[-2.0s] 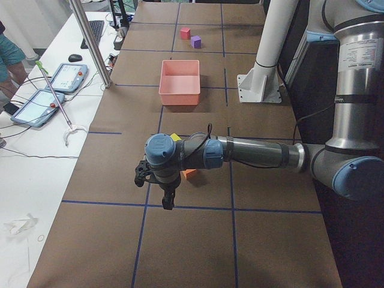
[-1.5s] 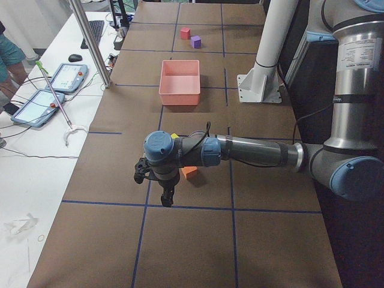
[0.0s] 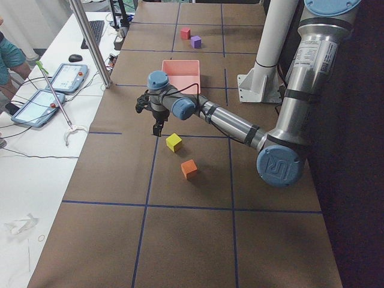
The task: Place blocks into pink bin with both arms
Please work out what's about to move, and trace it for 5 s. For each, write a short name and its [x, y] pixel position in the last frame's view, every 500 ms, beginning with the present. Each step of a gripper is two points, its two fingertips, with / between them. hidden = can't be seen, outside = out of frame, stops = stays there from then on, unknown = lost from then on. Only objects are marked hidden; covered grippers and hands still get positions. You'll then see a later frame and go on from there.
yellow block: [174, 142] [174, 142] [174, 142] [174, 142] [175, 141] [176, 140] [177, 117] [177, 95] [177, 72] [178, 76] [178, 80]
robot's left gripper: [159, 136]/[166, 122] [161, 131]/[171, 120] [163, 136]/[176, 127] [166, 142]/[178, 133] [169, 147]/[181, 138] [174, 145]/[182, 137] [172, 129]/[178, 122] [179, 95]/[181, 88] [179, 79]/[179, 72] [181, 80]/[183, 70] [182, 85]/[186, 75]
robot's right gripper: outside outside [184, 0]/outside [184, 0]/outside [184, 0]/outside [184, 0]/outside [184, 0]/outside [185, 0]/outside [184, 1]/outside [184, 9]/[182, 3] [187, 22]/[184, 17]

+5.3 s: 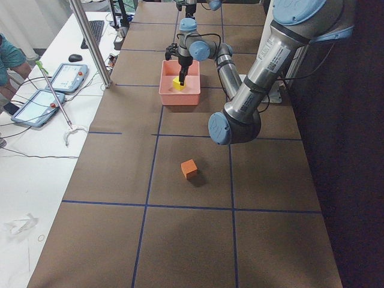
purple block: hidden hidden hidden hidden [187, 34] [186, 41] [185, 50] [188, 71] [191, 81] stops
robot's left gripper: [182, 85]/[186, 75] [182, 85]/[186, 75] [182, 86]/[186, 76] [182, 86]/[185, 76] [175, 94]/[179, 84] [162, 123]/[171, 111] [163, 146]/[174, 133] [165, 164]/[176, 149] [173, 174]/[183, 159] [181, 176]/[181, 159] [189, 170]/[183, 154]
robot's right gripper: [192, 31]/[189, 26] [197, 38]/[194, 32] [200, 42]/[196, 37] [200, 43]/[197, 39] [193, 37]/[191, 33] [189, 39]/[189, 35] [187, 52]/[188, 47] [188, 60]/[189, 53] [189, 54]/[189, 46] [185, 46]/[185, 39] [180, 34]/[180, 28]

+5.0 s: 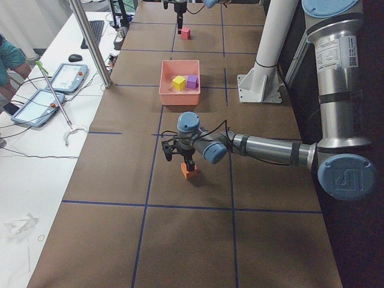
orange block: [189, 169] [189, 169] [189, 169] [188, 162] [184, 135] [175, 94] [173, 86] [173, 92] stops
robot's left gripper: [189, 170]/[183, 154] [191, 174]/[185, 159] [191, 176]/[186, 161] [191, 171]/[188, 161] [183, 138]/[181, 130] [172, 92]/[171, 84] [171, 78]/[171, 68] [171, 75]/[171, 63] stops
robot's right gripper: [180, 34]/[180, 28] [179, 31]/[178, 24] [180, 30]/[180, 23] [181, 29]/[180, 23] [181, 29]/[181, 22] [180, 24]/[179, 17] [183, 15]/[180, 9] [189, 11]/[186, 5] [185, 14]/[187, 8] [181, 26]/[185, 21] [183, 31]/[187, 26]

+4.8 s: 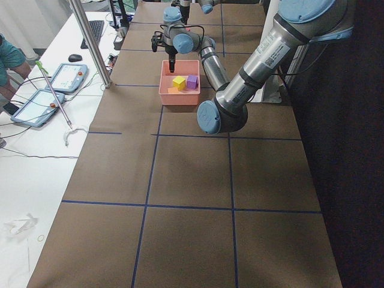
red block: [185, 33] hidden hidden hidden [180, 29] [183, 41] [185, 48] hidden hidden [193, 73] [193, 73]
robot's left gripper: [172, 73]/[173, 61] [172, 73]/[173, 61] [172, 73]/[173, 61] [175, 78]/[175, 66] [167, 95]/[172, 84] [156, 114]/[165, 102] [158, 117]/[166, 104] [155, 121]/[163, 107] [143, 146]/[153, 130] [139, 192]/[152, 172] [163, 223]/[173, 199]
robot's right gripper: [182, 30]/[186, 25] [185, 33]/[189, 28] [186, 35]/[188, 31] [182, 30]/[184, 26] [181, 32]/[183, 28] [185, 43]/[186, 38] [186, 53]/[188, 46] [182, 46]/[183, 38] [177, 22]/[176, 16] [186, 2]/outside outside

